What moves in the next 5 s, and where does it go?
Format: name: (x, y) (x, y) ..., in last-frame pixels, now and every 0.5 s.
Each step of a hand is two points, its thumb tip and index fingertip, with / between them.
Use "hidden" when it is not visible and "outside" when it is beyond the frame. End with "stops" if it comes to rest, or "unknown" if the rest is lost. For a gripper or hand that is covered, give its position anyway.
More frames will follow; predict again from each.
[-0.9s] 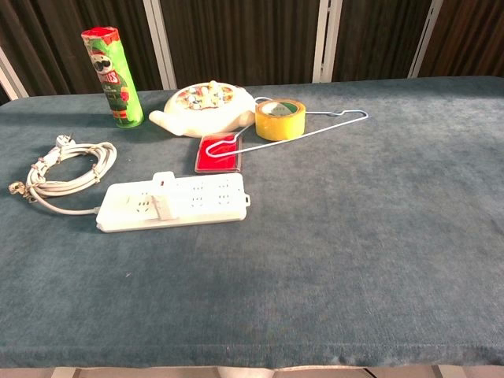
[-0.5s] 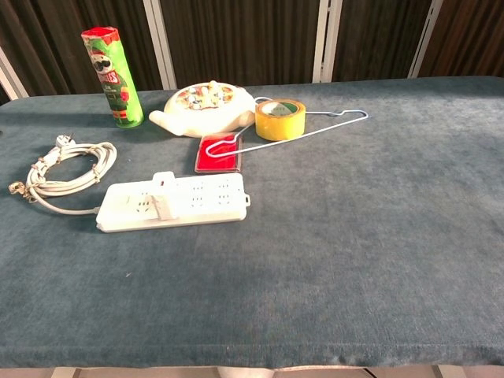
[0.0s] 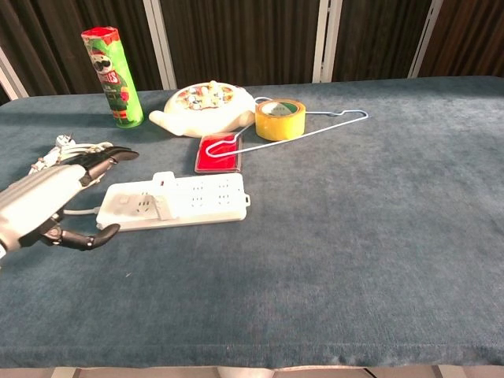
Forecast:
white plug adapter: (164, 196) (164, 196) (165, 195) (163, 195) (163, 193) (162, 186) (164, 187) (165, 184) (158, 166) (94, 143) (36, 207)
left robot hand: (118, 226)/(138, 154) (167, 226)/(186, 161) (176, 224)/(194, 161) (176, 220)/(193, 169) (176, 217)/(191, 182) (175, 211)/(188, 177) (177, 211)/(191, 177) (177, 209)/(191, 175) (169, 191)/(184, 155) (108, 168)/(124, 129) (49, 228)/(63, 194)
right robot hand: outside outside outside outside (502, 185)/(452, 120) (354, 224)/(304, 169) (300, 219)/(251, 188) (267, 222)/(220, 203) (274, 220)/(227, 204) (308, 183)/(261, 150) (384, 143)/(331, 95)

